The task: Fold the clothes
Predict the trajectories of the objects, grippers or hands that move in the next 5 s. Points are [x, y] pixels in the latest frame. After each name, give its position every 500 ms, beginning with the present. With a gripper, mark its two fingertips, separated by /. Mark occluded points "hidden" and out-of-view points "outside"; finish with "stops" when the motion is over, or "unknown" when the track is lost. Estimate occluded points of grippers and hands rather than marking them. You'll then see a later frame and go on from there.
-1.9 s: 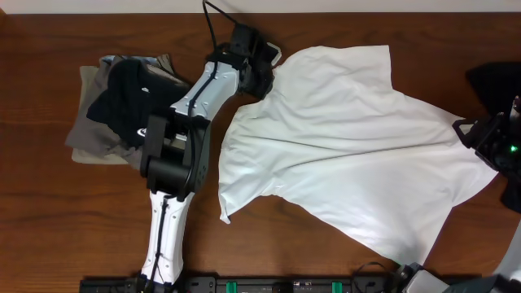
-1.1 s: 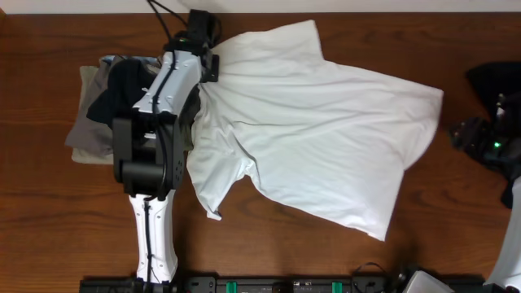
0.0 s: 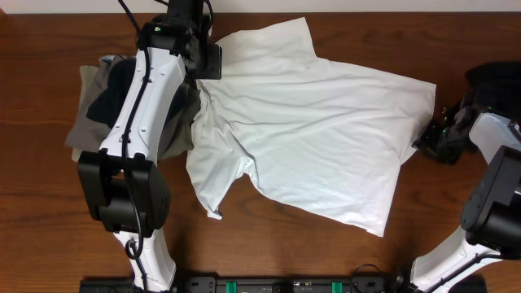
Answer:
white t-shirt: [309, 127] [309, 127] [318, 126] [326, 124] stops
robot's left gripper: [194, 66]/[217, 68] [198, 75]/[221, 77] [198, 78]/[220, 79] [197, 81]/[221, 83] [225, 126]/[247, 132] [223, 160]/[243, 166] stops
robot's right gripper: [413, 146]/[422, 153] [415, 147]/[415, 147] [473, 116]/[489, 127] [447, 153]/[460, 163] [423, 174]/[434, 183] [402, 147]/[408, 154] [413, 159]/[423, 169] [428, 158]/[437, 168] [418, 143]/[427, 154] [420, 143]/[427, 151] [421, 139]/[427, 145]

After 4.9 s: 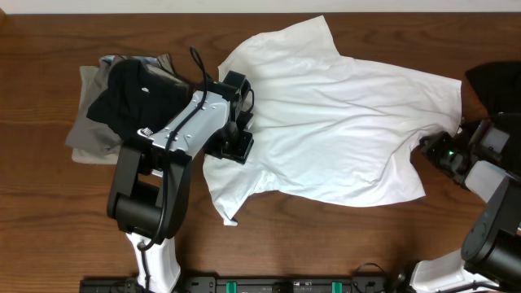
robot's right gripper: [421, 140]/[428, 147] [434, 149]/[434, 149] [437, 156]/[446, 166] [401, 172]/[402, 173] [375, 168]/[379, 170] [381, 160]/[392, 167] [401, 189]/[415, 200] [393, 175]/[393, 175] [410, 174]/[430, 188] [397, 187]/[403, 190] [387, 167]/[387, 167]

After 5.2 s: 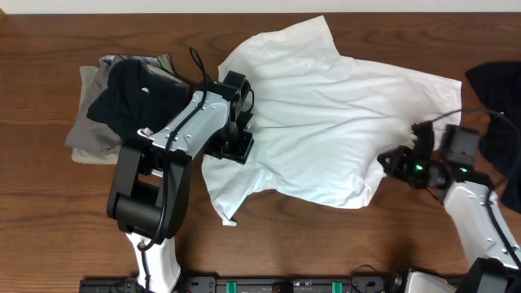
white t-shirt: [322, 119] [321, 117] [321, 117] [321, 117] [321, 117] [321, 117] [320, 117] [321, 117] [325, 119] [335, 124] [340, 126]
robot's right gripper: [378, 156]/[378, 156] [359, 125]/[371, 131] [358, 145]/[369, 151] [336, 150]/[348, 158] [342, 142]/[350, 148] [336, 146]/[347, 156] [339, 142]/[343, 147] [348, 148]/[348, 148] [421, 165]/[421, 165] [473, 200]/[473, 200] [485, 196]/[493, 209]

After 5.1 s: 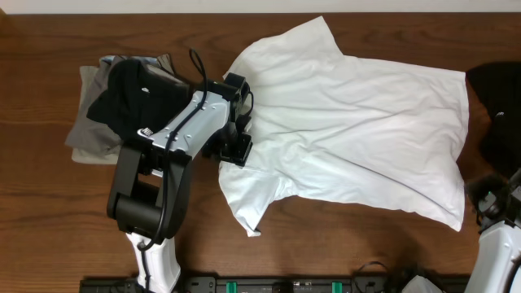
robot's left gripper: [222, 162]/[242, 168] [222, 133]/[244, 140] [218, 117]/[242, 125] [218, 117]/[242, 125] [218, 117]/[242, 125] [218, 116]/[242, 124] [218, 116]/[242, 124] [218, 115]/[243, 123] [211, 137]/[236, 144] [215, 195]/[238, 199] [241, 240]/[262, 246]
robot's right gripper: [480, 183]/[487, 196] [460, 154]/[461, 157] [464, 152]/[466, 154] [480, 137]/[480, 137] [461, 143]/[461, 143] [465, 146]/[465, 146] [449, 151]/[449, 151] [478, 151]/[478, 151] [487, 129]/[490, 132] [465, 134]/[471, 143] [455, 137]/[461, 146]

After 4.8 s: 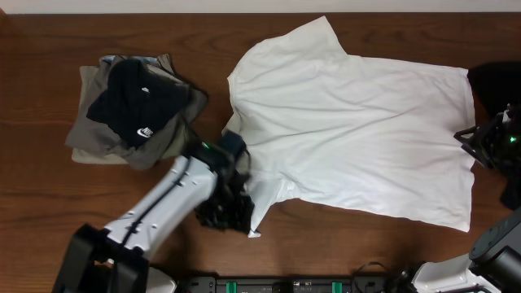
white t-shirt: [347, 129] [347, 129] [347, 129] [347, 129] [348, 128] [348, 128] [350, 127] [356, 126] stops
robot's left gripper: [230, 233]/[252, 238] [239, 229]/[260, 234] [243, 231]/[249, 232] [239, 200]/[240, 200] [230, 161]/[231, 161] [230, 161]/[231, 161] [230, 161]/[231, 161] [225, 173]/[226, 173] [219, 182]/[230, 183] [259, 207]/[274, 219] [258, 200]/[271, 217]
robot's right gripper: [456, 136]/[462, 145] [453, 139]/[459, 148] [451, 143]/[456, 151] [447, 152]/[453, 159] [421, 189]/[434, 200] [441, 216]/[453, 233] [457, 222]/[459, 226] [486, 213]/[486, 213] [500, 186]/[501, 187] [496, 181]/[496, 182] [496, 181]/[497, 182]

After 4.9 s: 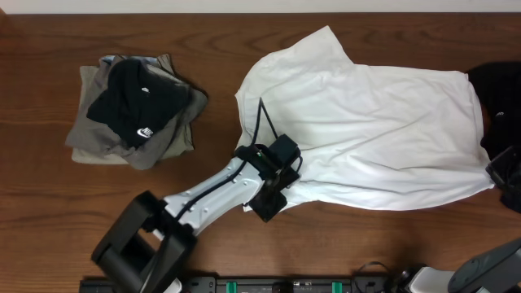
white t-shirt: [358, 128] [358, 128] [358, 128] [358, 128] [358, 128] [358, 128] [357, 126] [357, 123] [359, 116] [361, 109] [361, 107]
robot's left gripper: [259, 199]/[273, 215] [261, 200]/[266, 206] [261, 199]/[262, 201] [258, 190]/[267, 203] [258, 194]/[266, 207] [259, 204]/[260, 204] [257, 204]/[258, 205] [263, 195]/[264, 196] [284, 161]/[285, 162] [289, 122]/[289, 123] [295, 110]/[295, 111]
robot's right gripper: [495, 181]/[496, 182] [496, 181]/[497, 181] [496, 181]/[497, 182] [496, 180]/[497, 181] [497, 179]/[498, 181] [497, 179]/[498, 181] [497, 179]/[498, 181] [495, 159]/[495, 159] [510, 139]/[511, 140] stops

